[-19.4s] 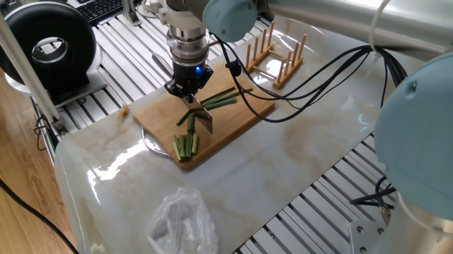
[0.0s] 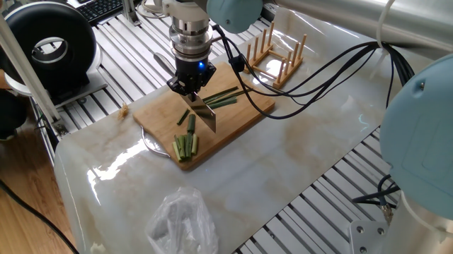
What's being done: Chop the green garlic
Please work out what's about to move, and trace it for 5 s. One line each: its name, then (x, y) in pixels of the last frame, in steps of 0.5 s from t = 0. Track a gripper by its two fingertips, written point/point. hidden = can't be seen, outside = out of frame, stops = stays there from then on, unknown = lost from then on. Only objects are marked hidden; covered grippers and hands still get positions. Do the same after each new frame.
steel cleaver knife: (192, 99) (192, 99) (200, 68) (201, 62) (201, 60) (199, 60) (197, 60) (198, 57) (200, 53) (199, 51) (196, 51)
gripper: (192, 100)/(193, 99) (192, 100)/(193, 99) (200, 71)/(200, 70) (202, 60)/(203, 60) (200, 62)/(200, 62) (199, 63)/(199, 63) (198, 61)/(198, 61) (198, 56)/(199, 56) (200, 52)/(200, 52) (199, 51)/(199, 51) (194, 51)/(194, 51)

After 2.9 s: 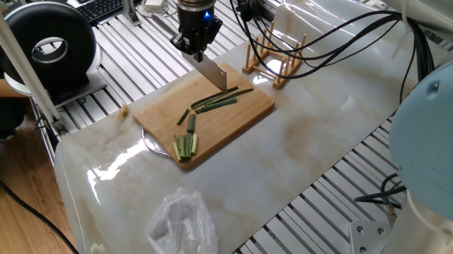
steel cleaver knife: (197, 61) (198, 58) (200, 53) (200, 52) (195, 51) (197, 54) (198, 57) (200, 60) (205, 66) (206, 70) (206, 73)
gripper: (198, 61)/(198, 61) (198, 57)/(199, 56) (200, 52)/(200, 52) (199, 51)/(199, 51) (194, 51)/(194, 51) (194, 52)/(194, 52) (196, 56)/(196, 56) (199, 61)/(200, 61) (204, 66)/(205, 66) (205, 69)/(206, 69) (206, 72)/(206, 72)

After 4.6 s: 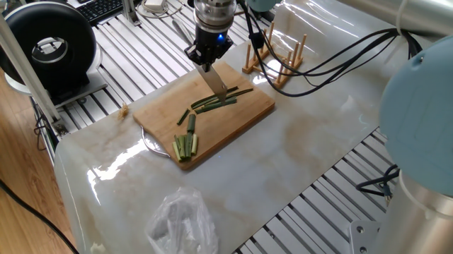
steel cleaver knife: (206, 71) (206, 73) (205, 75) (206, 78) (207, 81) (210, 84) (211, 86) stops
gripper: (205, 70)/(206, 70) (206, 73)/(206, 72) (205, 75)/(205, 75) (205, 77)/(206, 77) (207, 81)/(208, 81) (210, 84)/(210, 84) (211, 86)/(211, 86) stops

